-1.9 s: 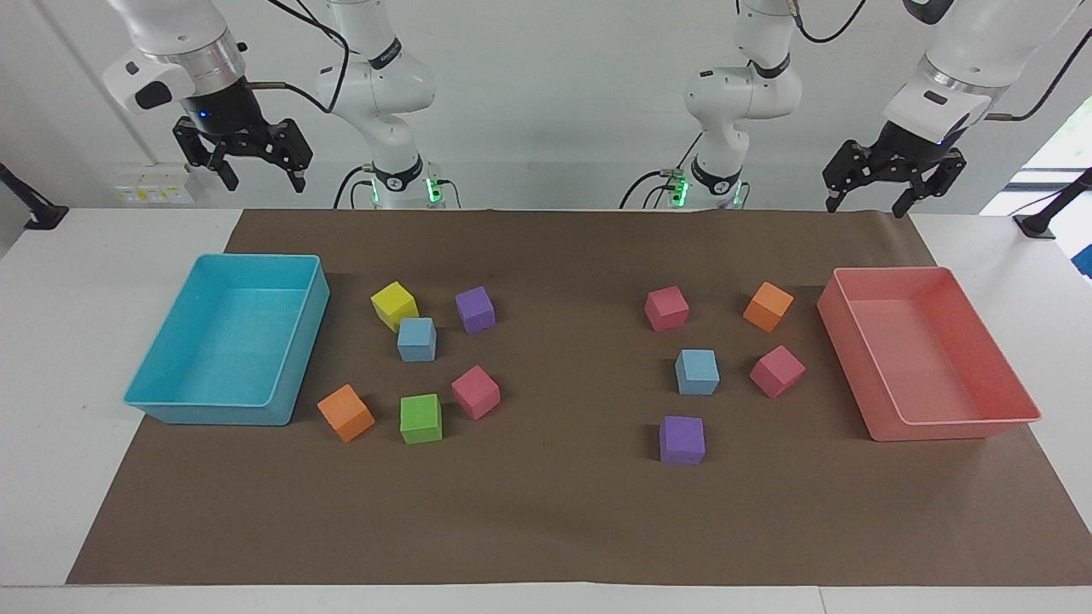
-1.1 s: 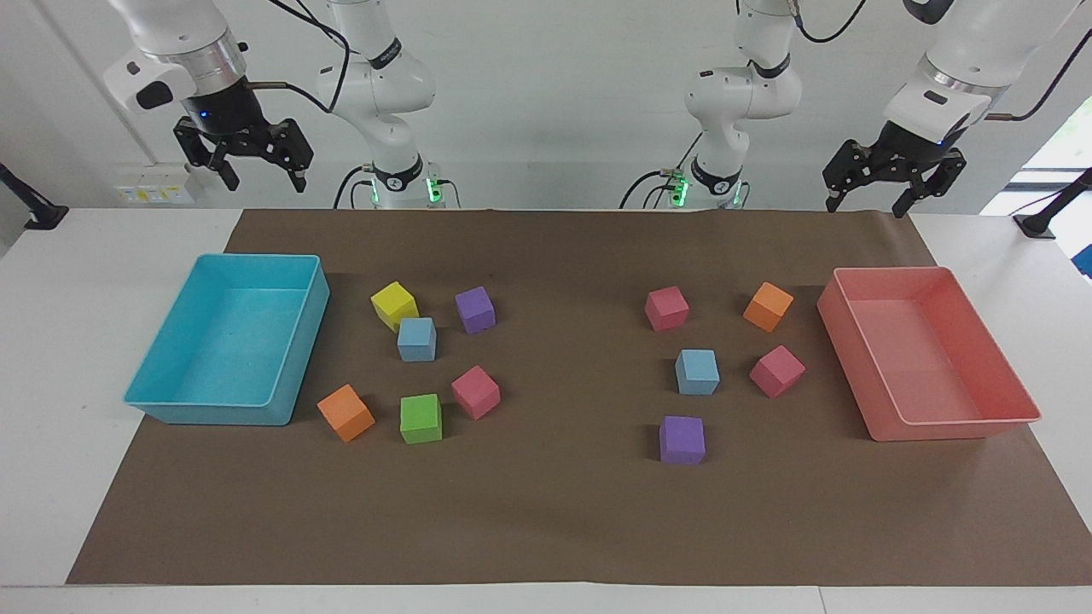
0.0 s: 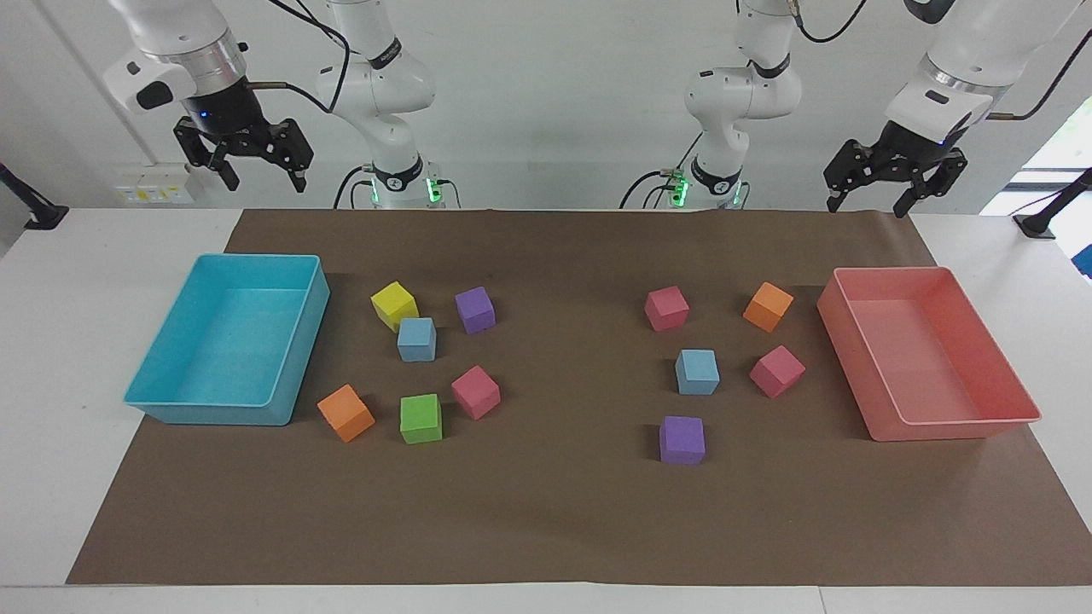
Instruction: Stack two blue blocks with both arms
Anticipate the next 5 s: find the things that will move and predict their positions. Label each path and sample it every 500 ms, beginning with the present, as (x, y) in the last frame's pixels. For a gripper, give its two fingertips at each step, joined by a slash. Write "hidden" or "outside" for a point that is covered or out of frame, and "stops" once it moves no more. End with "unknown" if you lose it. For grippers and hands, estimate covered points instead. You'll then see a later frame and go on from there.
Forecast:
robot's right gripper: (237, 186)/(299, 188) (237, 185)/(299, 188) (239, 185)/(301, 187) (244, 183)/(305, 185) (269, 212)/(328, 211) (340, 269)/(396, 266) (372, 326)/(422, 325) (395, 342)/(442, 341) (396, 343)/(442, 343) stops

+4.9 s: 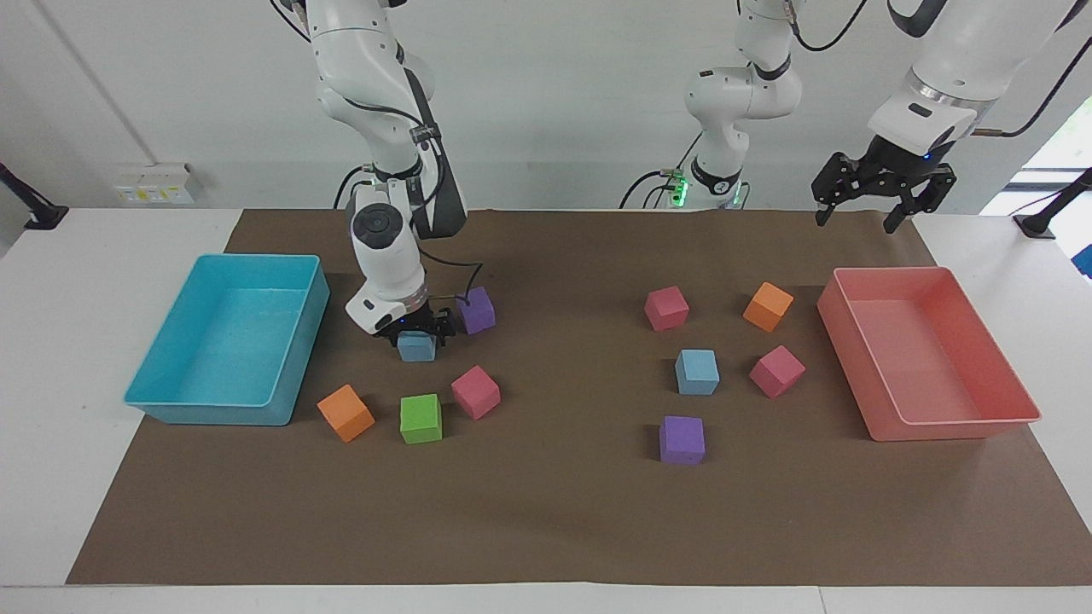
blue block: (416, 339) (411, 343) (416, 329) (472, 333) (525, 339) (562, 345) (580, 345) stops
robot's left gripper: (825, 221)/(889, 227) (825, 221)/(888, 227) (824, 221)/(887, 227) (823, 221)/(886, 227) (823, 221)/(886, 227) (823, 221)/(886, 227) (826, 226)/(891, 232) (815, 231)/(880, 238) (798, 259)/(862, 268) (748, 304)/(806, 313) (715, 335)/(768, 342)
robot's right gripper: (399, 345)/(437, 345) (401, 347)/(429, 348) (403, 334)/(434, 334) (445, 329)/(476, 329) (520, 344)/(550, 346) (554, 352)/(583, 354) (564, 350)/(593, 352) (561, 354)/(589, 353) (558, 354)/(586, 352) (562, 350)/(589, 349) (554, 348)/(599, 345)

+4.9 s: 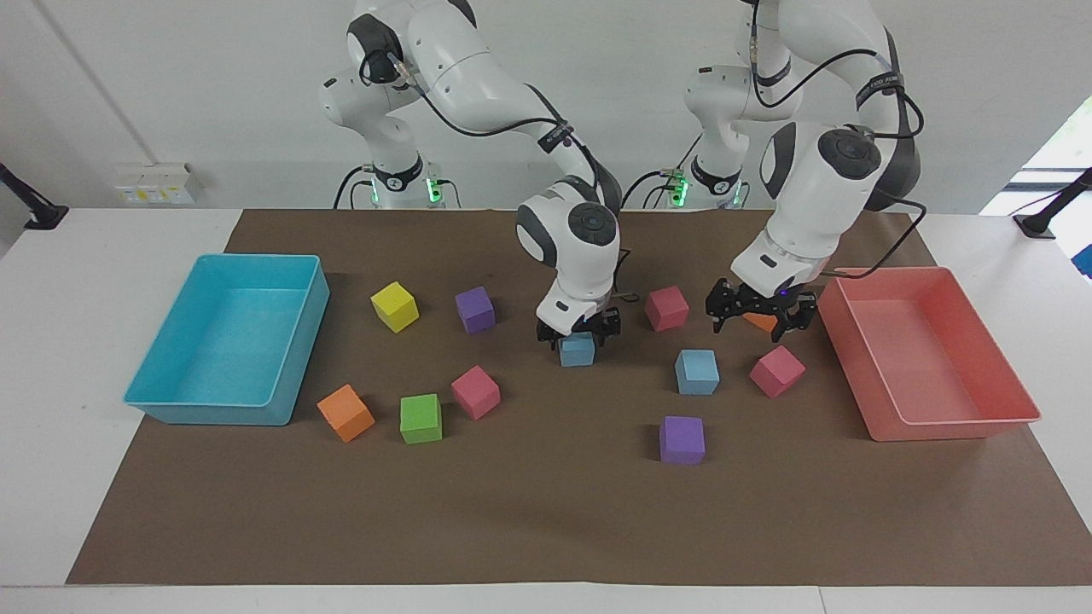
blue block: (696, 372) (696, 372) (696, 372) (696, 372) (696, 372) (696, 372) (698, 372) (701, 372) (710, 359) (706, 340) (684, 327)
robot's left gripper: (721, 330)/(774, 338) (699, 359)/(749, 364) (692, 369)/(740, 373) (684, 371)/(731, 375) (678, 369)/(724, 374) (677, 369)/(723, 374) (684, 372)/(713, 375) (684, 373)/(713, 375) (694, 358)/(724, 361) (704, 330)/(737, 334) (665, 325)/(697, 326)
robot's right gripper: (554, 348)/(598, 345) (551, 330)/(598, 326) (500, 314)/(552, 312) (499, 328)/(548, 319) (516, 343)/(557, 329) (542, 342)/(548, 340) (539, 345)/(540, 345) stops

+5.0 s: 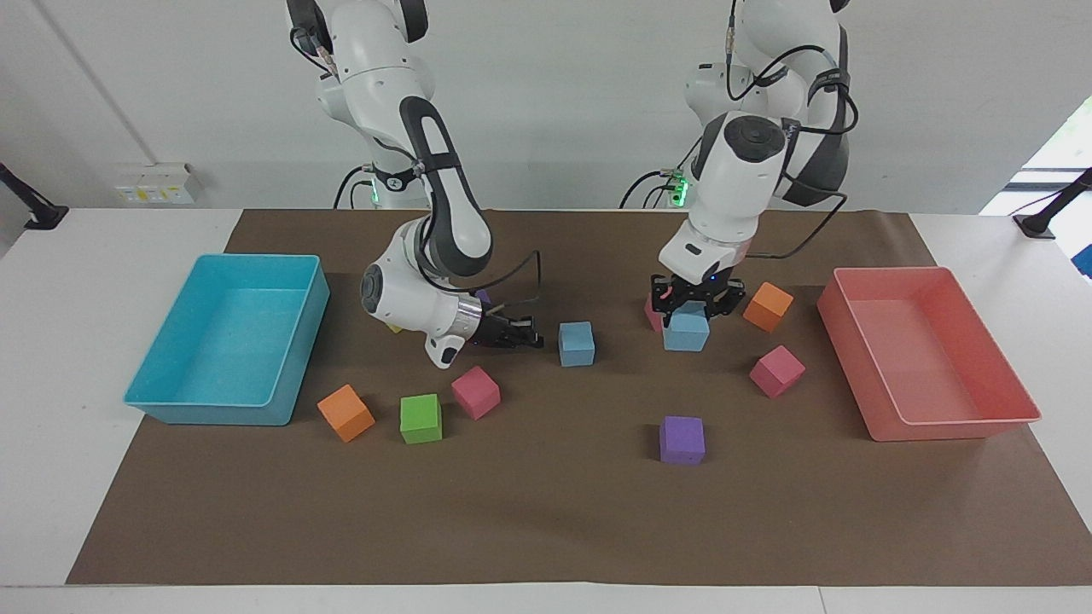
blue block: (686, 327) (625, 324) (601, 329) (583, 332) stops
robot's left gripper: (668, 325)/(700, 326) (608, 325)/(639, 325) (572, 333)/(602, 332) (566, 333)/(595, 332) stops

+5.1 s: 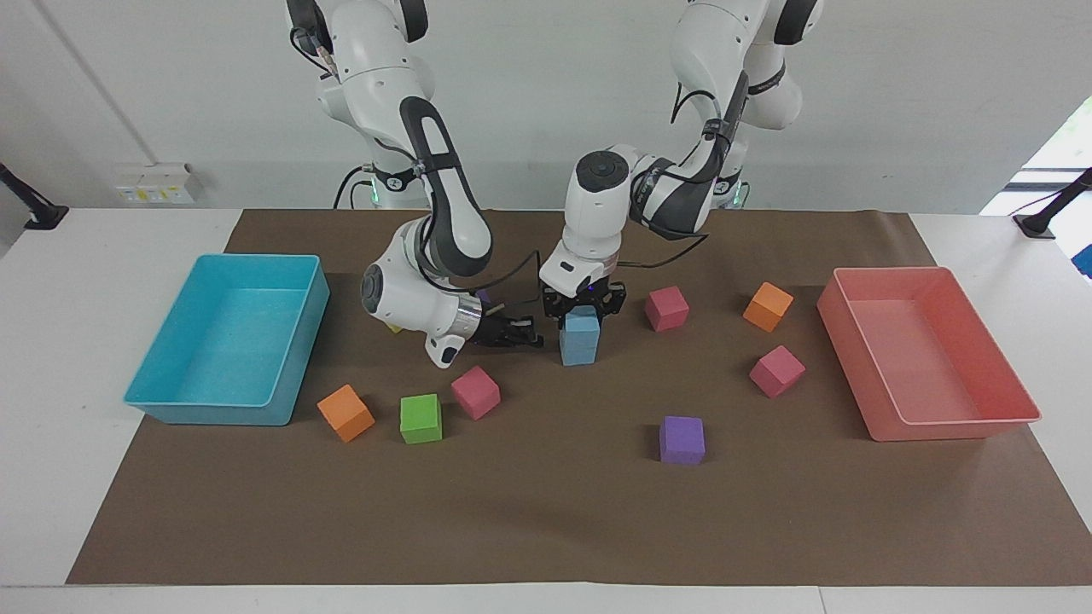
robot's left gripper: (562, 328)/(595, 326) (556, 325)/(602, 323) (569, 311)/(618, 309) (658, 285)/(712, 288) (764, 272)/(823, 280) (825, 228)/(888, 236) (825, 212)/(889, 221) (826, 208)/(891, 216) (830, 211)/(893, 219) (833, 217)/(896, 225) (830, 223)/(893, 231)
robot's right gripper: (540, 344)/(540, 344) (540, 344)/(541, 344) (540, 344)/(541, 344) (541, 344)/(541, 344) (532, 343)/(534, 342) (487, 347)/(515, 339) (427, 346)/(477, 337) (367, 330)/(422, 324) (299, 288)/(359, 288) (259, 245)/(323, 247) (217, 201)/(284, 201)

